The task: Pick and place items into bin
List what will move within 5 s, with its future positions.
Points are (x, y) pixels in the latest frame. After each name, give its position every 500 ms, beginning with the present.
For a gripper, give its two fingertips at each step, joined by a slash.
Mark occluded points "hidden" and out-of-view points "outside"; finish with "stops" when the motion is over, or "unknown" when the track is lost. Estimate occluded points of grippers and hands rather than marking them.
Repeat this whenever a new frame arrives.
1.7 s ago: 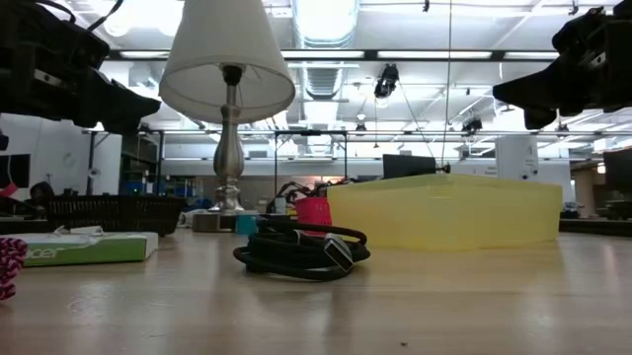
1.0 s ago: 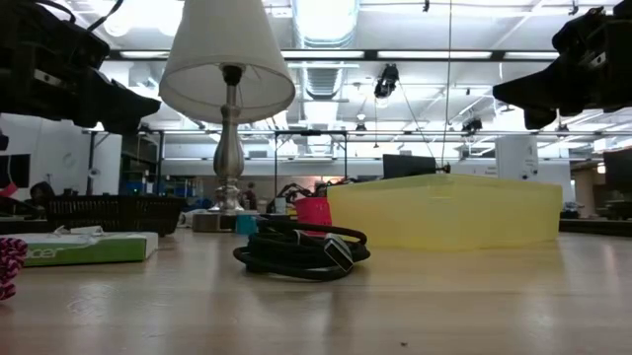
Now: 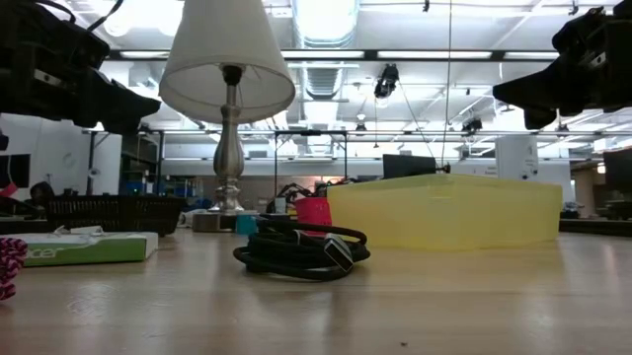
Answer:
robot's left gripper: (154, 112)/(154, 112) (154, 112)/(154, 112) (160, 67)/(160, 67) (159, 18)/(150, 10) (165, 24)/(154, 14) (170, 35)/(160, 26) stops
robot's right gripper: (492, 94)/(492, 94) (491, 76)/(491, 76) (496, 35)/(496, 35) (492, 49)/(485, 59) outside/(475, 15) (469, 39)/(476, 61) (524, 89)/(544, 101) outside outside outside outside

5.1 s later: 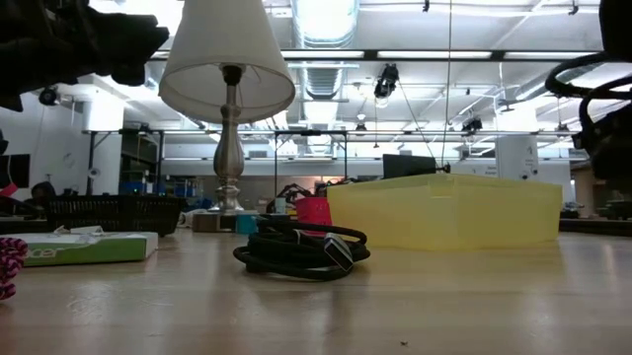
black bundled cable: hidden hidden hidden hidden hidden (474, 138) (435, 117) (385, 103) (364, 111) (356, 113) (348, 116)
robot's right gripper: outside outside outside outside (586, 208)/(586, 208) (463, 126)/(463, 126) (407, 84)/(407, 85) (371, 89)/(371, 89) (354, 101)/(354, 101) (359, 109)/(360, 109) (346, 104)/(346, 104)

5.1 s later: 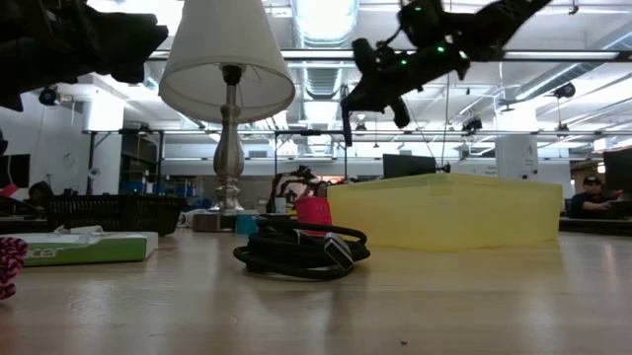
black bundled cable: (347, 116) (378, 132) (410, 147) (441, 163) (457, 173) (473, 184) hidden hidden hidden hidden hidden
robot's right gripper: (340, 110)/(340, 110) (329, 143)/(330, 143) (357, 147)/(357, 147) (422, 167)/(423, 167) (462, 191)/(462, 191) (466, 194)/(466, 194) (461, 191)/(461, 191) (460, 191)/(463, 191) (459, 191)/(466, 191) (464, 187)/(470, 189) (487, 161)/(491, 166)

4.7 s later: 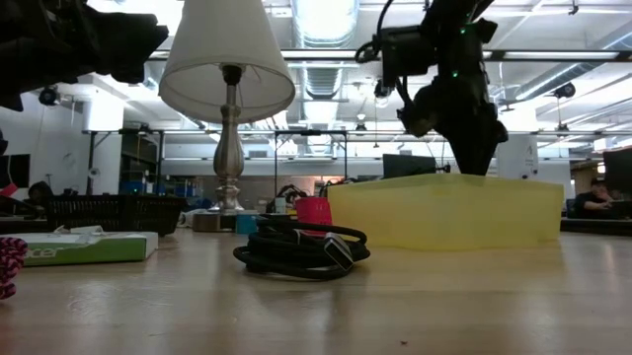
robot's right gripper: (471, 183)/(477, 186) (505, 133)/(509, 140) (541, 24)/(539, 47) outside outside outside outside outside outside outside outside

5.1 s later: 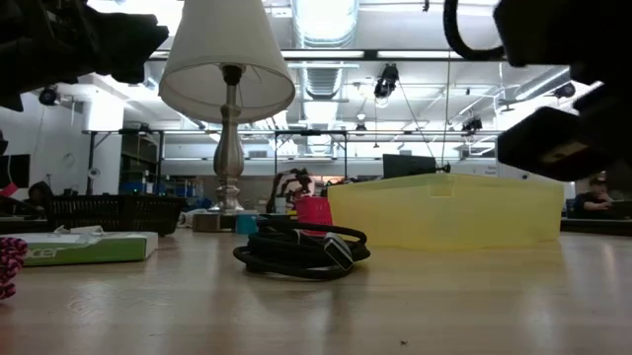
green bundled cable: hidden (561, 171) (486, 122) (470, 132) (446, 144) (455, 166) hidden hidden hidden hidden hidden
robot's right gripper: outside (486, 152)/(483, 152) (410, 100)/(409, 100) (395, 115)/(395, 114) (386, 134)/(386, 133) (405, 160)/(405, 159) (420, 178)/(420, 178) (421, 179)/(421, 178) (420, 180)/(422, 177) stops

